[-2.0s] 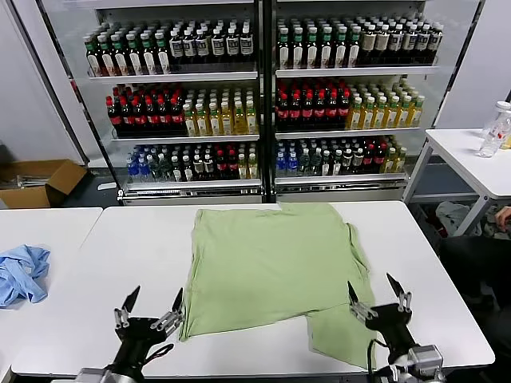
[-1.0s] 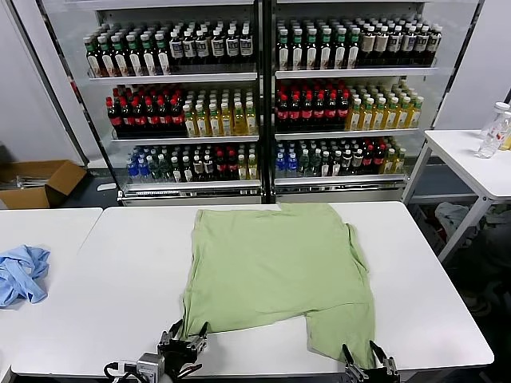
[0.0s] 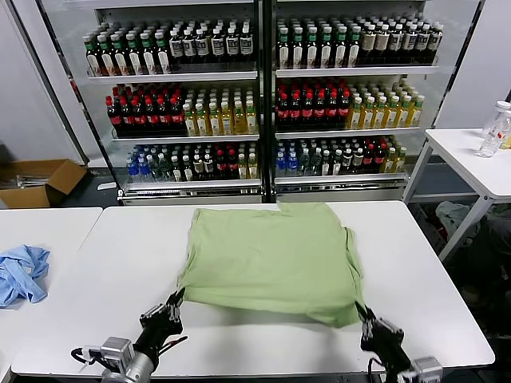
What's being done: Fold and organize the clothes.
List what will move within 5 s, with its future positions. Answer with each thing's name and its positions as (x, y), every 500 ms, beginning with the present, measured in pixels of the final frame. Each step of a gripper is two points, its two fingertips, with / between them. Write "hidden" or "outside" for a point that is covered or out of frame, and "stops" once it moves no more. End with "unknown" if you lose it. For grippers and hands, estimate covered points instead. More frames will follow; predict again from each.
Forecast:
light green polo shirt: (273, 260) (271, 251) (270, 247) (271, 247) (271, 247) (273, 247) (282, 252) (292, 257) (299, 260) stops
robot's left gripper: (181, 292)/(183, 293) (184, 268)/(186, 269) (184, 259)/(191, 259) (173, 270)/(198, 271) (183, 273)/(202, 274) (195, 273)/(197, 273) (194, 281)/(195, 281) (179, 298)/(181, 298) (179, 294)/(186, 294) (184, 251)/(209, 252) (199, 219)/(225, 220)
robot's right gripper: (362, 295)/(360, 295) (347, 249)/(344, 250) (343, 239)/(332, 244) (372, 255)/(343, 263) (369, 276)/(352, 279) (361, 279)/(359, 279) (366, 283)/(364, 284) (390, 297)/(388, 297) (399, 267)/(383, 270) (386, 225)/(356, 227) (368, 209)/(342, 210)

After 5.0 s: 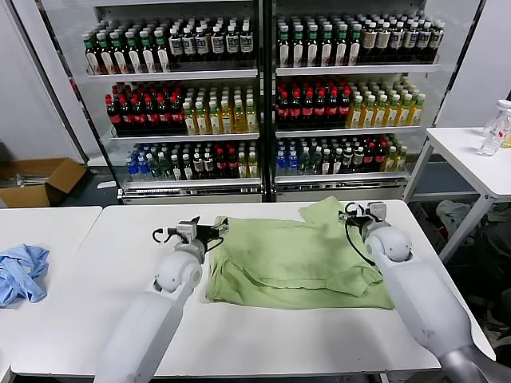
light green polo shirt: (299, 261) (297, 261) (294, 259) (293, 258) (292, 257) (291, 258) (292, 265) (294, 273) (293, 273) (284, 271) (238, 271)
robot's left gripper: (199, 219)/(225, 220) (205, 215)/(230, 216) (211, 222)/(229, 222) (214, 229)/(218, 229) (217, 222)/(219, 222) (214, 216)/(215, 216) (215, 237)/(216, 237) (211, 247)/(222, 249) (201, 262)/(228, 266) (206, 267)/(217, 268) (164, 269)/(166, 269)
robot's right gripper: (368, 209)/(342, 210) (360, 211)/(335, 213) (354, 218)/(332, 220) (342, 223)/(333, 224) (337, 211)/(335, 211) (350, 201)/(348, 201) (364, 232)/(362, 232) (375, 248)/(362, 249) (398, 246)/(366, 250) (407, 240)/(372, 245) (404, 234)/(369, 239)

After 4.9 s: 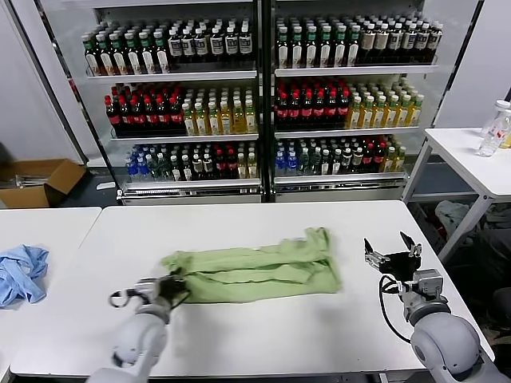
light green polo shirt: (255, 271) (169, 271) (200, 266) (208, 266) (209, 266) (210, 265) (211, 265) (205, 264) (179, 260) (94, 250) (156, 251)
robot's left gripper: (181, 270)/(182, 270) (92, 253)/(94, 253) (162, 239)/(163, 238) (219, 237)/(228, 235) (184, 237)/(211, 233) (150, 272)/(179, 267) (164, 273)/(181, 268) (182, 265)/(184, 264) (145, 255)/(146, 254) (76, 218)/(77, 217) (196, 237)/(198, 237)
robot's right gripper: (405, 235)/(370, 240) (400, 233)/(366, 237) (402, 234)/(366, 239) (402, 232)/(367, 237) (399, 232)/(365, 236) (401, 232)/(367, 236) (403, 231)/(368, 236) (410, 230)/(374, 235) (416, 226)/(379, 231) (408, 226)/(372, 232) (415, 221)/(377, 226)

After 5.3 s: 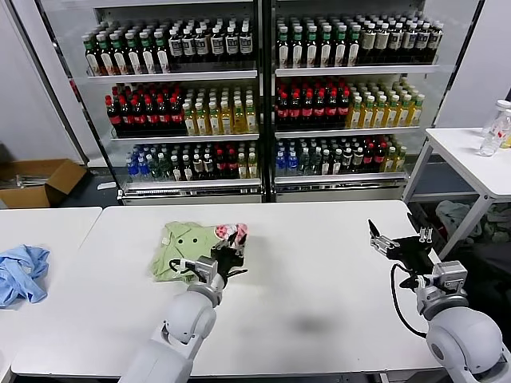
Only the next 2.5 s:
light green polo shirt: (200, 253) (204, 254) (204, 254) (211, 253) (244, 246) (277, 240)
robot's left gripper: (236, 234)/(242, 236) (190, 219)/(216, 220) (127, 233)/(161, 229) (113, 237)/(149, 233) (119, 235)/(155, 230) (133, 238)/(169, 235)
robot's right gripper: (413, 217)/(376, 223) (353, 224)/(322, 229) (276, 243)/(249, 247) (254, 250)/(238, 252) (290, 235)/(288, 236) (350, 211)/(336, 213)

